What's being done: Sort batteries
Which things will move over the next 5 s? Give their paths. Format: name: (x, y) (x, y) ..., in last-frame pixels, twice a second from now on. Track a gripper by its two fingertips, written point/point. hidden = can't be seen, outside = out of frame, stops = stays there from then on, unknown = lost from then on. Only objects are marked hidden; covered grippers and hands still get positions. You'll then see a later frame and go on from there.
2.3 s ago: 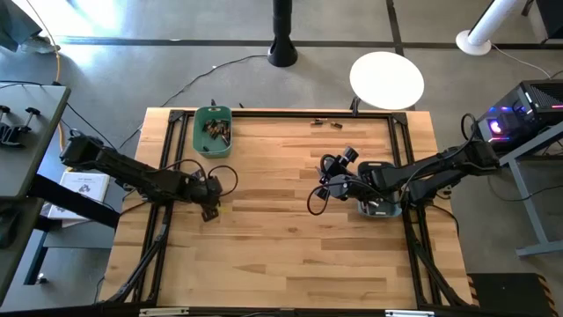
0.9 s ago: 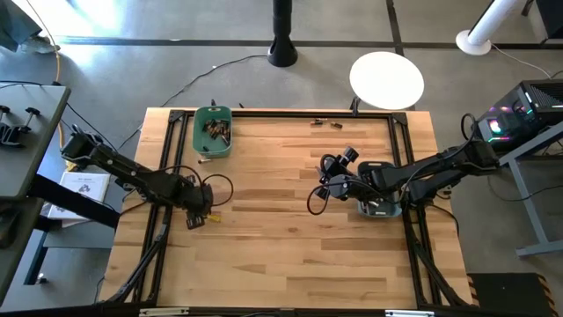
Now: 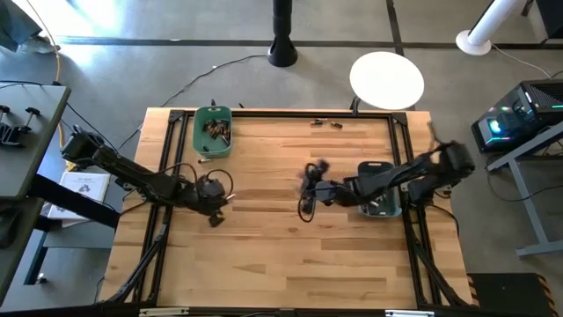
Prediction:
silver battery: (230, 196) (254, 188) (261, 191) (261, 192) hidden hidden hidden hidden hidden hidden hidden
robot's left gripper: (226, 202)/(227, 203) (254, 189)/(254, 191) (261, 193)/(262, 195) (261, 191)/(262, 196) (260, 187)/(262, 197) (260, 187)/(262, 197) (260, 187)/(262, 197) (260, 187)/(262, 197) (255, 169)/(260, 176) (201, 175)/(210, 178) (197, 166)/(200, 167)
robot's right gripper: (294, 184)/(298, 174) (269, 200)/(270, 189) (255, 199)/(255, 188) (259, 189)/(259, 187) (338, 171)/(339, 170) (367, 182)/(369, 181) (369, 186)/(371, 185) (368, 183)/(375, 181) (356, 156)/(363, 151) (329, 167)/(334, 161) (329, 168)/(335, 161)

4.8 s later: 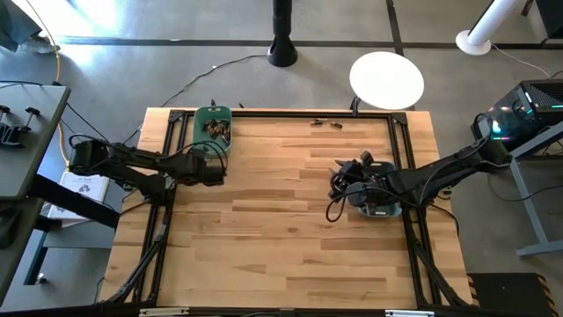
robot's left gripper: (195, 169)/(202, 170) (197, 159)/(197, 159) (202, 159)/(202, 159) (202, 165)/(202, 165) (202, 159)/(202, 159) (205, 159)/(205, 159) (224, 173)/(224, 173) (219, 218)/(221, 221) (216, 235)/(218, 240) (192, 245)/(194, 254) (197, 247)/(200, 260)

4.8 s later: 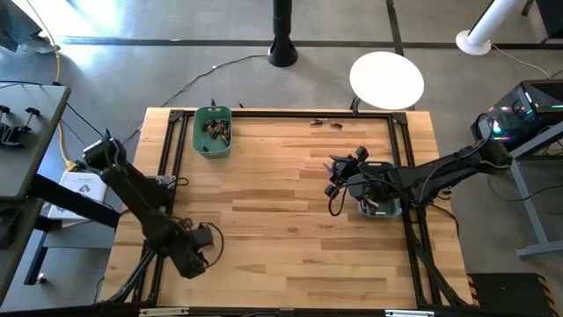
silver battery: hidden hidden hidden hidden hidden (293, 191) (292, 192) (295, 191) (315, 175) hidden hidden
robot's left gripper: (199, 248)/(202, 257) (202, 245)/(205, 260) (211, 248)/(212, 252) (264, 204)/(264, 206) (294, 188)/(294, 190) (294, 190)/(294, 192) (294, 192)/(294, 194) (294, 193)/(294, 195) (294, 188)/(295, 197) stops
robot's right gripper: (324, 163)/(329, 157) (324, 163)/(329, 157) (323, 165)/(328, 158) (320, 177)/(324, 170) (296, 194)/(299, 185) (292, 197)/(293, 187) (291, 193)/(292, 184) (285, 196)/(285, 192) (301, 181)/(302, 179) (350, 165)/(352, 164) (372, 178)/(374, 178)

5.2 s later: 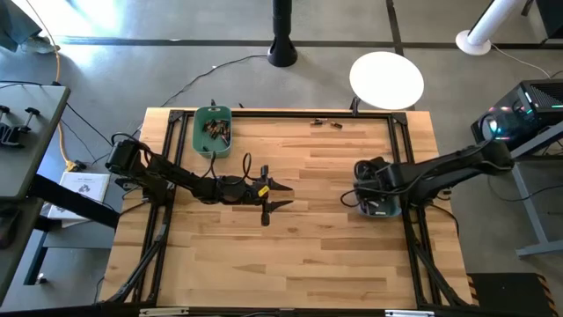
black and copper battery: (336, 125) (336, 125) (336, 125) (336, 125) (336, 125) hidden hidden hidden (279, 188) (277, 197) (276, 202)
robot's left gripper: (293, 190)/(293, 201) (293, 190)/(293, 201) (293, 190)/(293, 201) (293, 190)/(293, 201) (293, 190)/(293, 201) (292, 193)/(292, 204) (292, 193)/(292, 204) (278, 177)/(282, 186) (267, 183)/(268, 193) (276, 188)/(275, 204) (284, 194)/(284, 204)
robot's right gripper: (374, 180)/(376, 179) (372, 190)/(374, 190) (370, 192)/(373, 191) (371, 179)/(379, 175) (339, 134)/(346, 128) (334, 124)/(342, 118) (334, 133)/(340, 128) (321, 144)/(321, 143) (283, 174)/(283, 172) (274, 200)/(274, 199) (274, 204)/(274, 202)

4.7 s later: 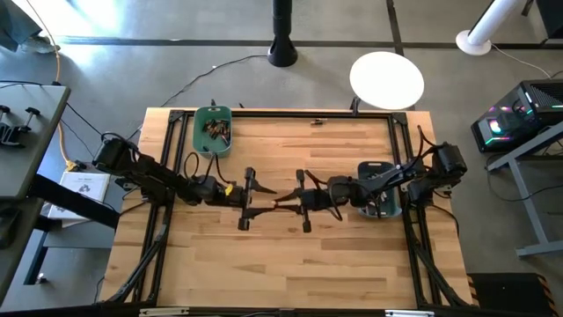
black and copper battery: (275, 203) (276, 202) (275, 200) (273, 200) hidden hidden hidden hidden hidden (214, 131) (214, 131)
robot's left gripper: (277, 193)/(276, 208) (284, 196)/(284, 204) (281, 197)/(281, 200) (278, 197)/(278, 199) (235, 147)/(237, 148) (225, 122)/(227, 124) (224, 133)/(225, 134) (224, 140)/(226, 142) (221, 135)/(227, 140) (221, 104)/(229, 110) (228, 93)/(235, 101)
robot's right gripper: (274, 204)/(274, 202) (274, 202)/(274, 201) (274, 203)/(274, 202) (274, 206)/(274, 200) (297, 186)/(299, 177) (296, 193)/(298, 184) (295, 193)/(296, 184) (295, 193)/(296, 184) (295, 179)/(297, 171) (304, 146)/(310, 139) (311, 126)/(320, 119)

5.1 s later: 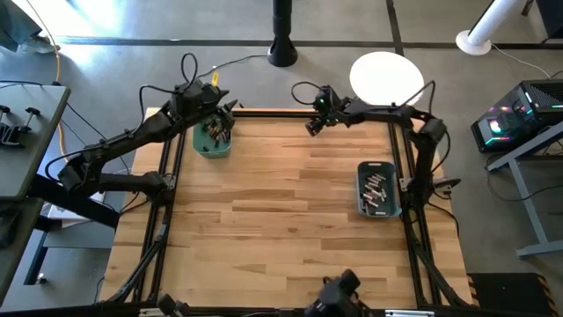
robot's left gripper: (229, 92)/(236, 100) (230, 92)/(238, 100) (238, 105)/(245, 113) (241, 108)/(248, 117) (254, 125)/(258, 134) (273, 138)/(274, 149) (278, 141)/(277, 153) (280, 142)/(279, 149) (281, 150)/(281, 153) (234, 122)/(235, 124) (217, 133)/(219, 134)
robot's right gripper: (312, 125)/(321, 118) (311, 127)/(320, 121) (307, 136)/(316, 128) (306, 134)/(310, 131) (297, 149)/(298, 149) (280, 150)/(280, 149) (278, 151)/(278, 150) (278, 151)/(278, 151) (278, 154)/(278, 150) (283, 154)/(285, 145) (283, 150)/(286, 141)

